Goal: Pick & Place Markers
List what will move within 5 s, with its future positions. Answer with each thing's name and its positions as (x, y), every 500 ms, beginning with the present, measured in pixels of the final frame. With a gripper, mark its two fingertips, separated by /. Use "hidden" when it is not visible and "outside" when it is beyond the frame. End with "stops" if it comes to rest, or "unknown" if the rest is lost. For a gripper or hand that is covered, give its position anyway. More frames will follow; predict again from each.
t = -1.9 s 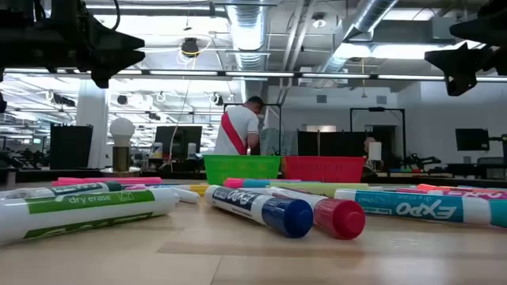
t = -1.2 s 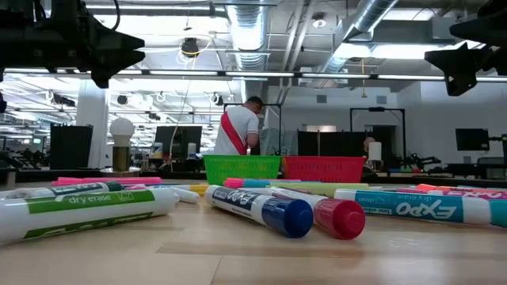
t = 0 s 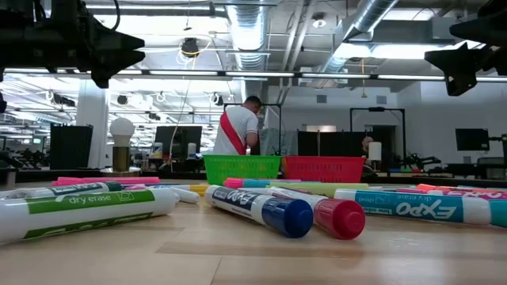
robot's left gripper: (147, 55)/(145, 44) (147, 55)/(145, 44) (147, 53)/(144, 43) (147, 50)/(144, 39) (146, 49)/(144, 39) (150, 59)/(148, 49) (151, 63)/(149, 54) stops
robot's right gripper: (450, 33)/(425, 55) (447, 32)/(423, 55) (431, 0)/(413, 28) outside/(408, 25) (413, 3)/(404, 30) outside/(374, 11) outside/(341, 10) outside (339, 22)/(341, 43) (356, 50)/(360, 75) (438, 29)/(438, 73)

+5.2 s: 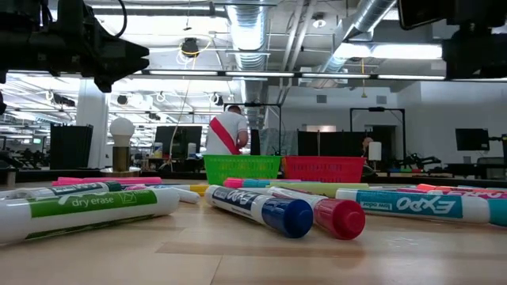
robot's right gripper: (467, 23)/(464, 70) (463, 15)/(463, 77) (418, 8)/(421, 69) (400, 136)/(400, 146) (373, 159)/(377, 165) (372, 161)/(379, 166) (377, 178)/(387, 181) (378, 181)/(388, 183) (390, 213)/(399, 209) stops

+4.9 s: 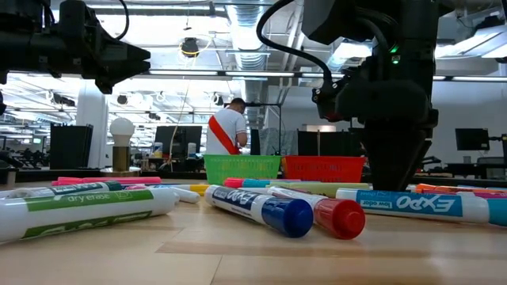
white marker with orange cap: (420, 190) (420, 190) (416, 189) (395, 154) (354, 66) (325, 54) (315, 66) (313, 99) (314, 128) (316, 147) (318, 160)
robot's right gripper: (388, 216)/(396, 210) (383, 214)/(390, 209) (380, 209)/(382, 207) (352, 145)/(354, 146) (325, 64)/(327, 68) (298, 43)/(300, 46) (299, 57)/(301, 59) (298, 98)/(300, 99) (301, 136)/(303, 137) (302, 155)/(304, 155) (303, 158)/(305, 158)

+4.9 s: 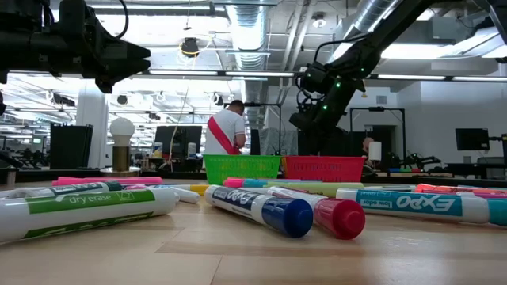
robot's right gripper: (304, 158)/(306, 158) (301, 157)/(304, 157) (299, 156)/(303, 157) (289, 115)/(293, 117) (290, 66)/(292, 71) (336, 59)/(337, 67) (376, 26)/(377, 40) (449, 14)/(441, 32) outside outside outside

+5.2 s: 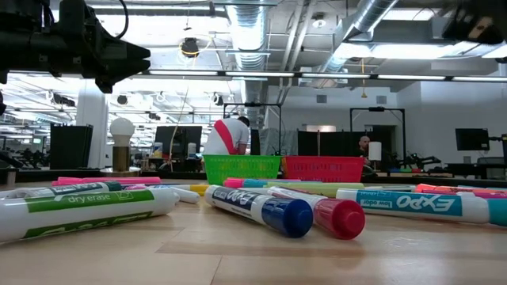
robot's left gripper: (152, 64)/(150, 55) (152, 64)/(151, 55) (153, 65)/(151, 56) (155, 75)/(153, 67) stops

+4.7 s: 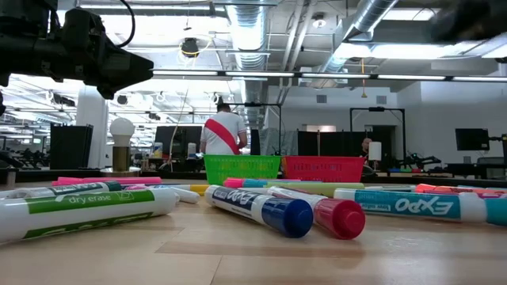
white marker with orange cap: hidden hidden hidden (473, 8) (410, 42) (344, 80) (329, 101) (322, 112) (321, 115) (318, 115) (313, 121)
robot's right gripper: outside outside outside (474, 13)/(463, 19) (379, 58)/(374, 61) (336, 91)/(335, 92) (325, 109)/(324, 109) (318, 117)/(318, 117) (317, 120)/(317, 120) (311, 119)/(312, 118) (307, 124)/(307, 124)

